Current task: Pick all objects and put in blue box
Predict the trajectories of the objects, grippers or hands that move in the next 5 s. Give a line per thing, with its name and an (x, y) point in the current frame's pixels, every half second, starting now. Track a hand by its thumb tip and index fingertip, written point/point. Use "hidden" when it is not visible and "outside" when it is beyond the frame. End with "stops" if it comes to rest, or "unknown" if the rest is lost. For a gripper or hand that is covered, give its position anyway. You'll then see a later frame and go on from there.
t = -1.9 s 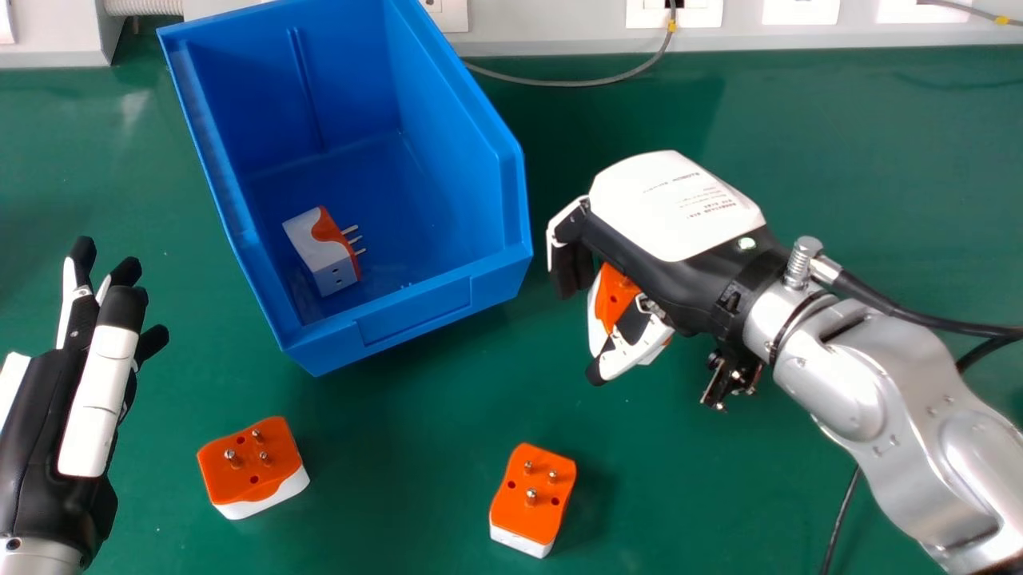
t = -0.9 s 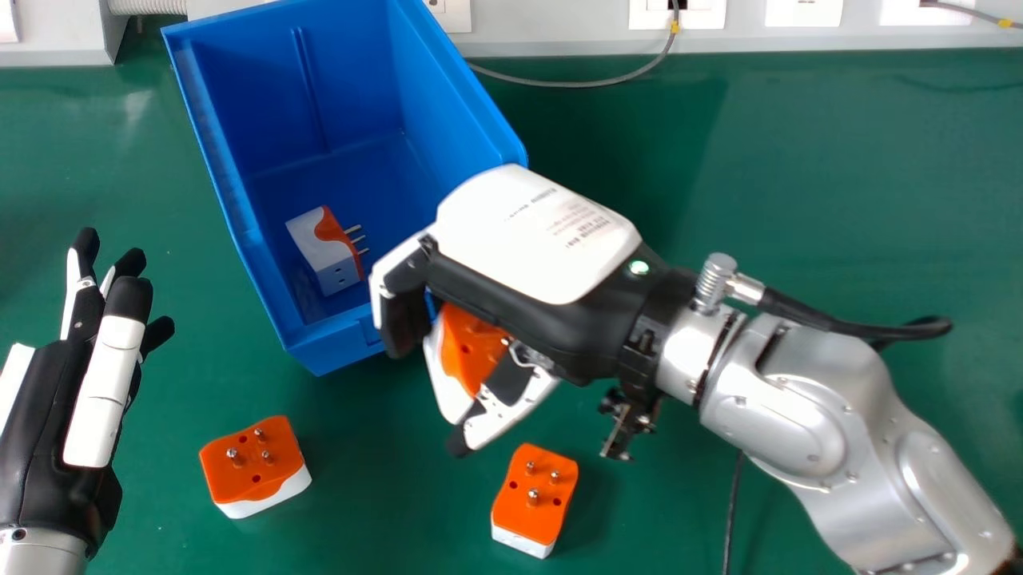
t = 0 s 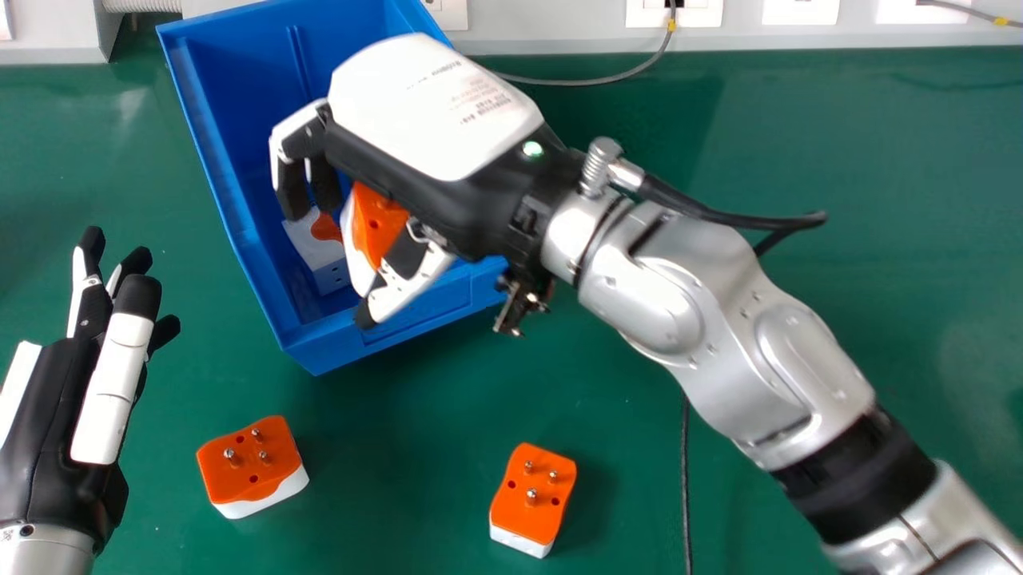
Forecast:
orange and white plug adapter: (324, 249) (324, 249) (324, 249) (324, 249) (324, 249) (289, 220) (288, 204) stops
orange and white plug adapter: (385, 235) (365, 195) (367, 187) (386, 199) (393, 212) (416, 249) (424, 241) stops
left robot hand: (142, 281)/(141, 252) (155, 285)/(151, 255) (170, 286)/(159, 254) (187, 286)/(167, 252) (190, 288)/(169, 258) (185, 291)/(169, 265) (185, 291)/(169, 265) (179, 291)/(168, 264) (163, 293)/(156, 267) (149, 296)/(150, 273) (143, 302)/(145, 276)
right robot hand: (363, 318)/(296, 214) (331, 263)/(280, 163) (331, 247)/(288, 153) (354, 257)/(313, 170) (361, 263)/(324, 178) (340, 272)/(291, 112) (321, 264)/(267, 50) (305, 235)/(275, 0) (334, 324)/(326, 48) (404, 434)/(419, 143) (497, 481)/(542, 224)

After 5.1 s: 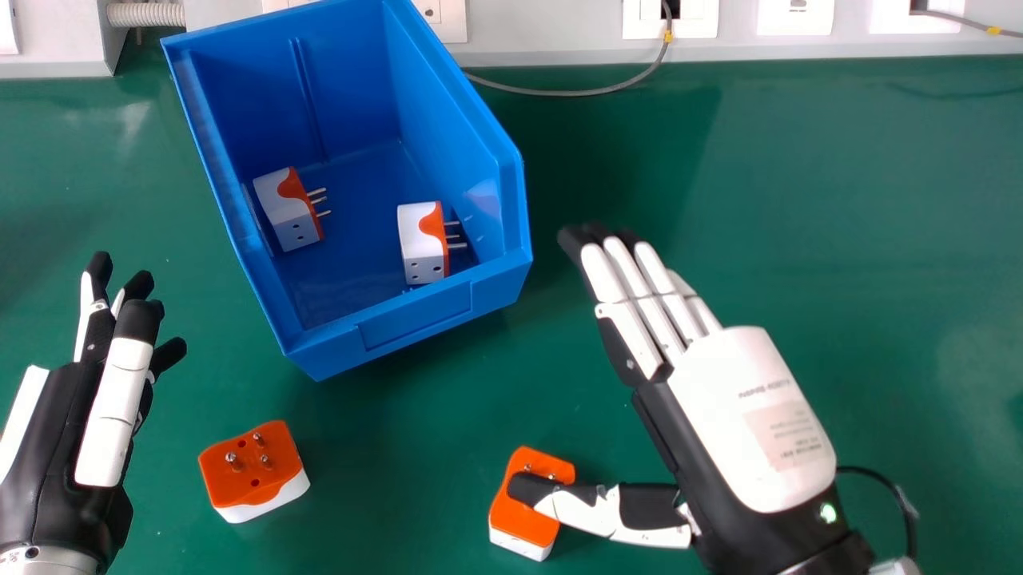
left robot hand: (142, 303)/(144, 276) (145, 327)/(137, 297) (138, 332)/(128, 302) (133, 328)/(125, 299) (133, 319)/(125, 291) (131, 318)/(123, 287) (131, 315)/(125, 284) (126, 314)/(120, 283) (120, 313)/(115, 281) stops
right robot hand: (513, 486)/(564, 236) (508, 541)/(555, 313) (495, 562)/(535, 351) (499, 570)/(532, 377) (518, 570)/(532, 391) (523, 570)/(526, 404) (521, 573)/(510, 414) (519, 569)/(503, 421) (517, 564)/(497, 428) (515, 559)/(491, 434) (508, 559)/(483, 447)

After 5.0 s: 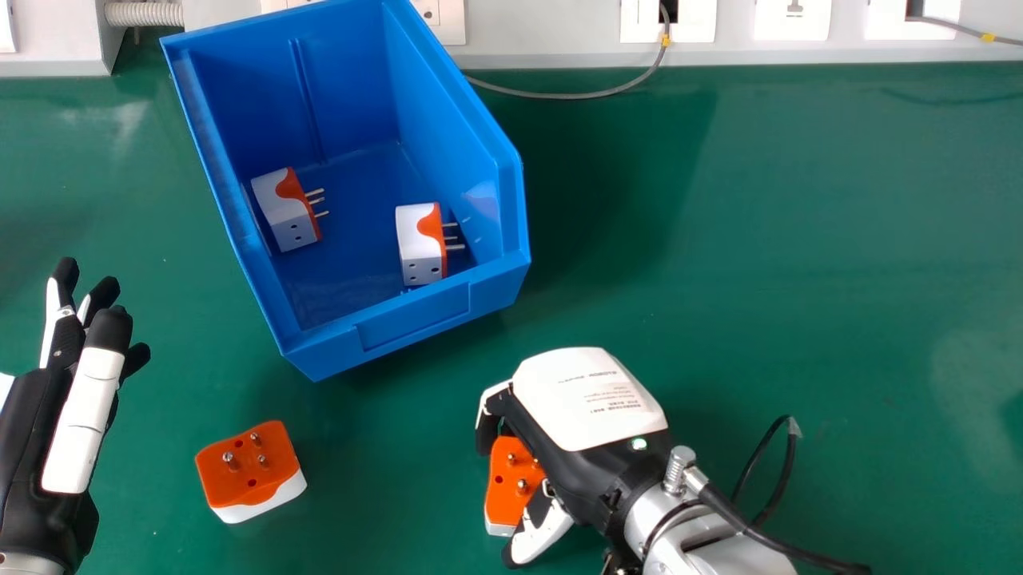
orange and white plug adapter: (523, 487) (532, 478) (527, 425) (470, 314) (421, 222) (386, 159) (369, 130) (379, 153) (344, 208) (333, 237) (336, 240)
left robot hand: (113, 311)/(110, 281) (109, 313)/(105, 283) (109, 315)/(107, 284) (117, 306)/(116, 275) (127, 301)/(125, 271) (142, 303)/(135, 272) (152, 305)/(142, 274) (156, 310)/(145, 278) (158, 313)/(147, 280) (158, 313)/(150, 282) (135, 328)/(127, 298)
right robot hand: (508, 559)/(483, 447) (513, 546)/(496, 439) (504, 505)/(484, 377) (449, 401)/(413, 268) (405, 309)/(360, 178) (378, 235)/(332, 117) (365, 197)/(320, 91) (375, 215)/(334, 120) (366, 223)/(318, 105) (329, 223)/(280, 20) (323, 225)/(286, 1)

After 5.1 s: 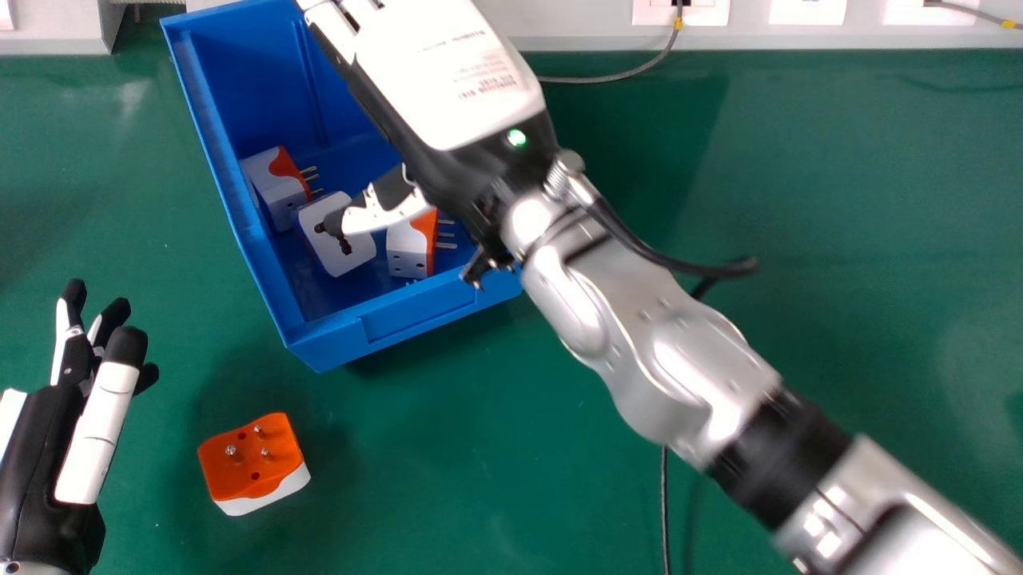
orange and white plug adapter: (253, 468) (253, 468) (253, 468) (253, 468) (253, 468) (253, 468) (278, 465) (320, 459) stops
left robot hand: (130, 332)/(121, 302) (114, 341)/(108, 309) (99, 350)/(95, 316) (97, 346)/(96, 314) (97, 338)/(94, 309) (96, 333)/(92, 303) (95, 329)/(91, 300) (94, 329)/(90, 299) (99, 324)/(96, 294) (102, 319)/(99, 287) (104, 319)/(102, 287)
right robot hand: (323, 225)/(289, 0) (365, 365)/(287, 133) (407, 504)/(285, 266) (370, 573)/(221, 425) (317, 573)/(149, 504) (319, 573)/(141, 502) (318, 565)/(165, 466) (308, 549)/(172, 423) (309, 548)/(173, 422) (328, 546)/(177, 428) (361, 548)/(205, 425)

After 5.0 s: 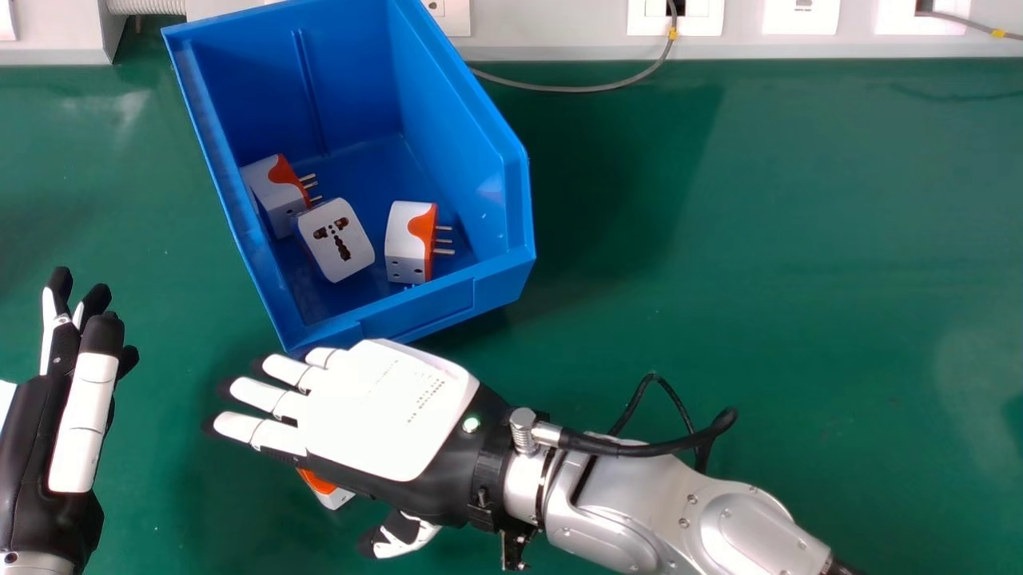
orange and white plug adapter: (328, 458) (328, 458) (328, 458) (328, 458) (328, 458) (328, 458) (328, 458) (332, 457) (366, 484) (368, 486) (371, 495)
left robot hand: (104, 319)/(102, 287) (106, 321)/(104, 287) (109, 323)/(105, 287) (112, 322)/(109, 287) (116, 321)/(113, 288) (119, 323)/(117, 289) (124, 323)/(122, 289) (136, 323)/(130, 289) stops
right robot hand: (361, 548)/(205, 425) (370, 553)/(215, 437) (379, 557)/(225, 449) (383, 560)/(232, 460) (390, 558)/(243, 469) (392, 554)/(251, 474) (396, 547)/(262, 473) (400, 541)/(275, 474) (398, 541)/(301, 484) (400, 545)/(317, 490) (402, 558)/(322, 501)

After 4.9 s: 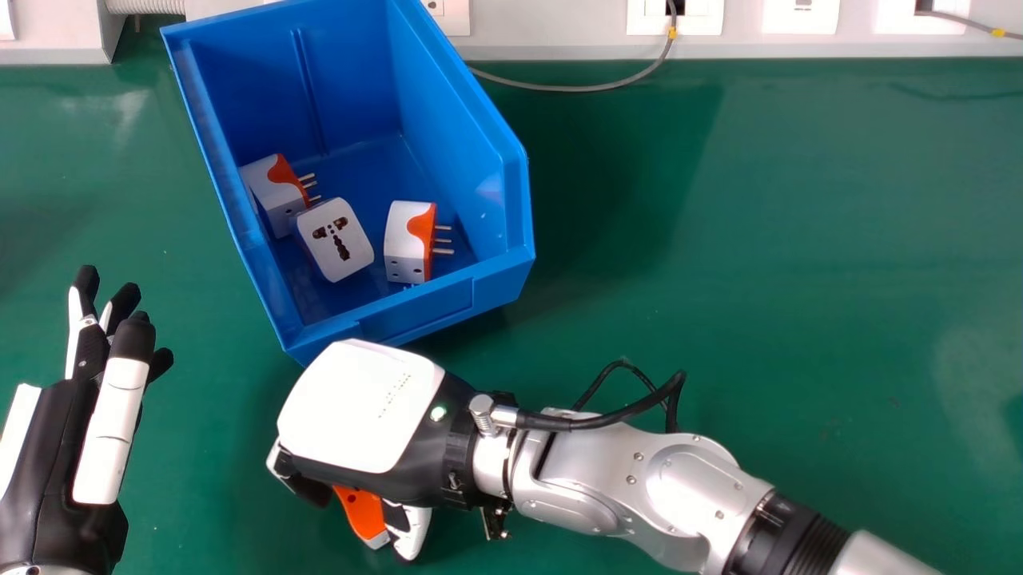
orange and white plug adapter: (336, 240) (336, 240) (336, 240) (336, 240) (336, 240) (336, 240) (336, 240) (326, 238) (302, 235) stops
orange and white plug adapter: (371, 495) (369, 494) (406, 463) (413, 337) (399, 224) (356, 180) (340, 172) (351, 186) (369, 220) (371, 203) (371, 203)
left robot hand: (136, 321)/(131, 287) (139, 321)/(134, 287) (133, 324)/(131, 291) (133, 321)/(131, 288) (137, 318)/(134, 286) (148, 321)/(141, 287) (155, 322)/(147, 287) (158, 317)/(150, 282) stops
right robot hand: (403, 556)/(323, 502) (401, 565)/(317, 497) (419, 551)/(332, 457) (415, 426)/(337, 325) (391, 310)/(326, 200) (349, 255)/(296, 155) (337, 244)/(287, 151) (348, 241)/(292, 135) (366, 233)/(286, 94) (355, 227)/(277, 19) (332, 212)/(301, 0)

